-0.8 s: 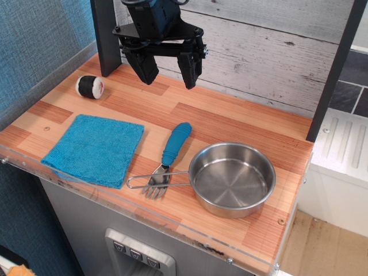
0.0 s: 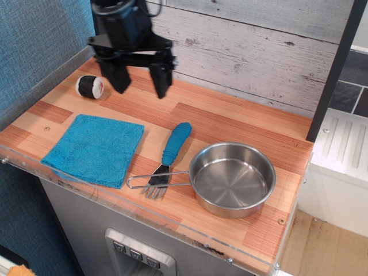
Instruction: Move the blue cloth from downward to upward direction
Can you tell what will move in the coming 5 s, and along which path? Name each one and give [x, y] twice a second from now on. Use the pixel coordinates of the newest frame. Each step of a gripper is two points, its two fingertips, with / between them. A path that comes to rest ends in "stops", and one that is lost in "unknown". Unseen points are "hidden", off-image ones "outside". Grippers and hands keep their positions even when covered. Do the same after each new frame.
blue cloth: [95, 149] [95, 149] [95, 149] [95, 149] [109, 140] [125, 130] [142, 119] [153, 107] [155, 103] [161, 101] [164, 98]
black robot gripper: [121, 93]/[161, 98] [99, 111]/[137, 120] [76, 130]/[113, 142] [67, 147]/[103, 161] [82, 142]/[117, 154] [100, 132]/[134, 143] [118, 121]/[151, 131] [130, 110]/[162, 117] [132, 106]/[165, 113] [139, 101]/[172, 106] [142, 69]/[179, 72]

